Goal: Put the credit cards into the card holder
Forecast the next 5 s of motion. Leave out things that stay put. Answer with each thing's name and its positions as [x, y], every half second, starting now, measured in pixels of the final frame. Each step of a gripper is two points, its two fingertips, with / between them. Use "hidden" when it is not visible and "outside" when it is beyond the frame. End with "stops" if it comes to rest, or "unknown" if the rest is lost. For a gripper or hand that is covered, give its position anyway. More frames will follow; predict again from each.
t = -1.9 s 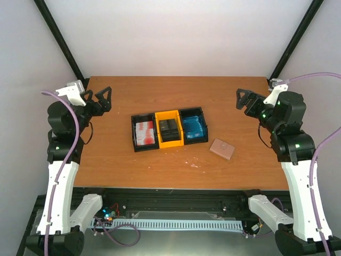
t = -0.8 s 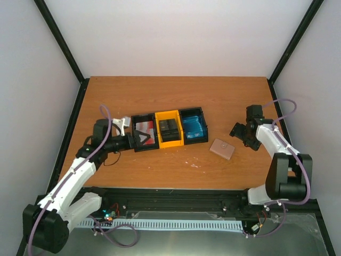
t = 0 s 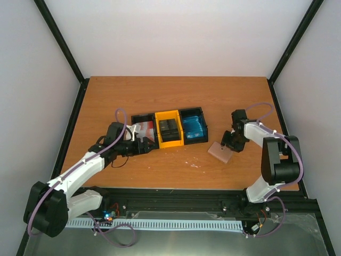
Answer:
pink card holder: [221, 153] [211, 168] [209, 169] [204, 169] [200, 167] [195, 165] [190, 162] [188, 161] stops
robot's left gripper: [145, 148]/[157, 145] [148, 149]/[158, 146] [156, 156]/[166, 152] [172, 161]/[183, 156] [177, 164]/[189, 159] [178, 168]/[187, 164] [182, 166]/[189, 162] [184, 165]/[185, 165] [184, 165]/[184, 165] stops
robot's right gripper: [222, 145]/[231, 149] [211, 160]/[221, 166] [206, 166]/[214, 170] [201, 163]/[211, 167] [203, 169]/[213, 171] [194, 167]/[200, 169] [194, 166]/[198, 167] [192, 164]/[195, 165] [193, 164]/[203, 164] [185, 160]/[197, 159] [185, 162]/[197, 160]

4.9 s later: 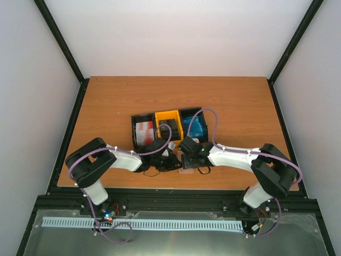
robot's left gripper: [182, 166]/[183, 166] [182, 166]/[183, 165] [181, 166]/[182, 166] [181, 166]/[182, 166] [181, 166]/[182, 166] [180, 166]/[183, 166] [172, 165]/[183, 161] [170, 163]/[182, 160] [173, 159]/[187, 157] [169, 162]/[179, 161] [167, 161]/[175, 160]
robot's right gripper: [185, 162]/[197, 161] [199, 156]/[208, 156] [196, 157]/[207, 156] [187, 158]/[199, 157] [197, 160]/[202, 159] [196, 160]/[196, 160] [194, 157]/[194, 157] [191, 156]/[191, 156] [189, 155]/[189, 155] [191, 155]/[191, 155] [192, 152]/[200, 152]

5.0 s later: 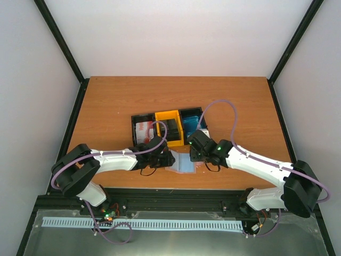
black and yellow three-bin card tray: [169, 129] [169, 129] [169, 129] [169, 129] [169, 129] [169, 129] [169, 129] [169, 129] [171, 129] [175, 128] [179, 127]
black credit card with stripe: [168, 126] [168, 126] [168, 126] [168, 126] [168, 126] [168, 126] [168, 126] [168, 126] [170, 125] [175, 124] [180, 123]
robot's left gripper: [167, 161]/[175, 160] [162, 165]/[170, 163] [149, 164]/[156, 160] [141, 157]/[150, 152] [155, 157]/[163, 154] [153, 131]/[161, 127] [159, 125]/[168, 122] [143, 126]/[154, 122] [126, 133]/[136, 128] [133, 116]/[140, 114] [145, 109]/[151, 108]
robot's right gripper: [192, 152]/[200, 152] [177, 160]/[186, 158] [172, 164]/[183, 160] [172, 165]/[185, 161] [180, 151]/[192, 150] [189, 125]/[201, 126] [182, 126]/[193, 126] [176, 125]/[187, 124] [176, 122]/[186, 120] [181, 120]/[192, 119] [188, 116]/[199, 115]

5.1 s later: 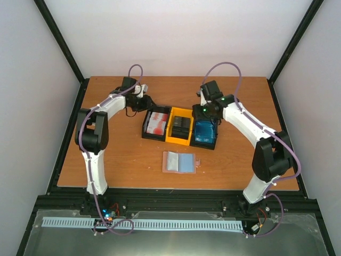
black and yellow three-bin card tray: [180, 127] [192, 130] [192, 130] [192, 130] [192, 130] [190, 132] stops
black credit card with stripe: [182, 123] [193, 126] [193, 126] hidden hidden hidden hidden hidden [190, 133] [190, 128] [193, 122]
robot's left gripper: [150, 107]/[156, 106] [165, 106]/[170, 105] [160, 102]/[168, 100] [156, 115]/[163, 113] [156, 117]/[162, 116] [157, 117]/[162, 116] [158, 117]/[162, 116] [158, 117]/[162, 116] [158, 117]/[162, 116] [156, 115]/[164, 113] [161, 111]/[171, 108]
robot's right gripper: [192, 115]/[203, 114] [188, 119]/[195, 117] [185, 131]/[190, 129] [185, 136]/[191, 132] [185, 138]/[191, 133] [183, 139]/[188, 136] [181, 142]/[185, 139] [182, 146]/[186, 143] [184, 142]/[185, 141] [188, 130]/[188, 130] [195, 118]/[195, 118]

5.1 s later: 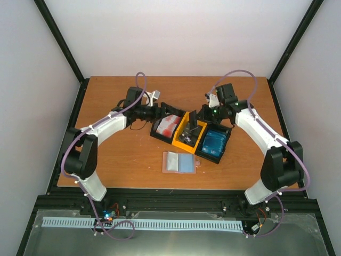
black credit card with stripe: [193, 120] [195, 117] [196, 115] [196, 115] [197, 110] [196, 105] [196, 104] [194, 102] [194, 100] [195, 100] [188, 104]
black credit card with print: hidden hidden hidden hidden hidden hidden hidden hidden [195, 101] [195, 101] [203, 101]
robot's left gripper: [166, 116]/[175, 112] [183, 120]/[190, 113] [190, 119]/[193, 113] [193, 115]/[193, 114] [193, 108]/[193, 108] [192, 102]/[192, 102] [192, 101]/[192, 101] [191, 100]/[191, 100] [191, 97]/[191, 97] [190, 97]/[190, 97] [183, 97]/[183, 97]
robot's right gripper: [196, 118]/[196, 118] [197, 114]/[198, 114] [201, 113]/[201, 113] [201, 114]/[201, 115] [204, 108]/[205, 110] [205, 103]/[205, 104] [204, 104]/[205, 105] [199, 104]/[200, 105] [196, 101]/[196, 101] [198, 100]/[198, 100] [207, 96]/[207, 96]

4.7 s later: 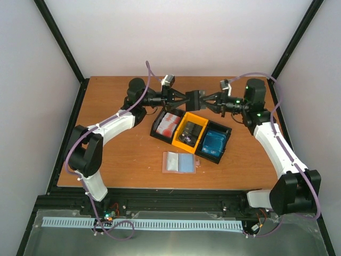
black credit card with stripe: [192, 101] [185, 107] [178, 135] [173, 159] [172, 163] [175, 161] [178, 162] [180, 162] [183, 162] [182, 163] [179, 163]
black credit card with print: [199, 100] [205, 102] [199, 127] [192, 156] hidden hidden hidden hidden hidden hidden hidden
robot's left gripper: [188, 98]/[188, 98] [183, 100]/[183, 99] [179, 135]/[179, 135] [170, 158]/[170, 158] [170, 161]/[170, 161] [174, 157]/[174, 157] [176, 159]/[176, 159] [177, 159]/[178, 159] [181, 160]/[181, 160] [179, 161]/[186, 159] [174, 162]/[185, 159]
robot's right gripper: [200, 100]/[200, 100] [209, 97]/[209, 97] [197, 127]/[197, 127] [188, 159]/[188, 159] [199, 167]/[199, 167] [199, 164]/[199, 164] [197, 164]/[198, 164] [197, 164]/[197, 164] stops

